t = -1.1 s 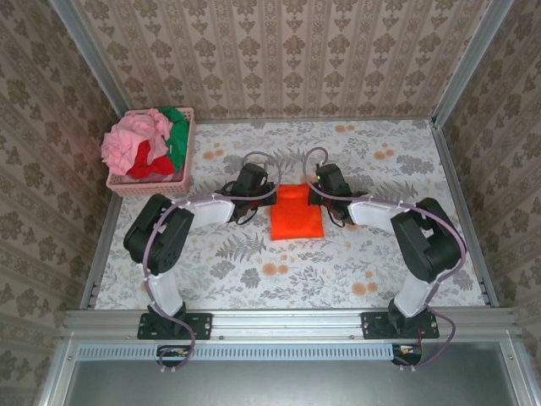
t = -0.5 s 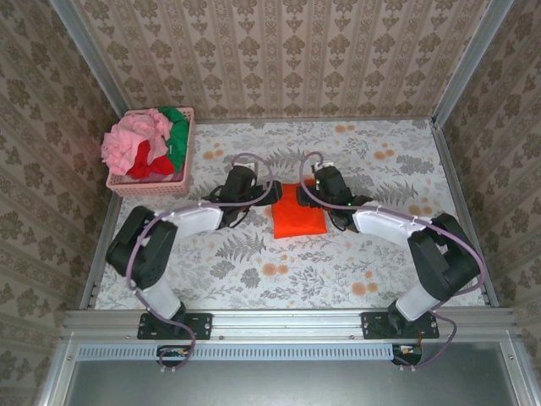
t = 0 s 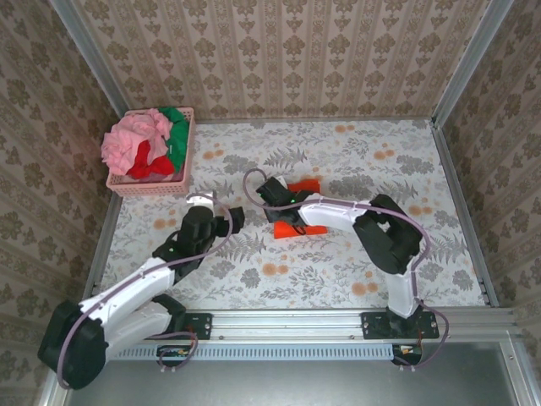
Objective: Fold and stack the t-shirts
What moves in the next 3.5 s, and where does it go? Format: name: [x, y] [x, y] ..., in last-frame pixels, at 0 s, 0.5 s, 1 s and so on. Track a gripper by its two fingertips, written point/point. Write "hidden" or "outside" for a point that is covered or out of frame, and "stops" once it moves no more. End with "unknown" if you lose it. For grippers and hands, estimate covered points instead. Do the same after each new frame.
folded orange t-shirt: [298, 209] [322, 198] [369, 188] [410, 186] [421, 189] stops
robot's left gripper: [208, 210]/[237, 208] [203, 213]/[233, 212] [206, 209]/[235, 210] [194, 200]/[223, 200] [171, 195]/[201, 193] [165, 195]/[194, 195] stops
robot's right gripper: [274, 208]/[290, 201] [304, 200]/[316, 195] [347, 193]/[362, 185] [389, 187]/[405, 182] [382, 183]/[410, 178] [361, 199]/[391, 197] [358, 190]/[387, 189] [358, 189]/[387, 188]

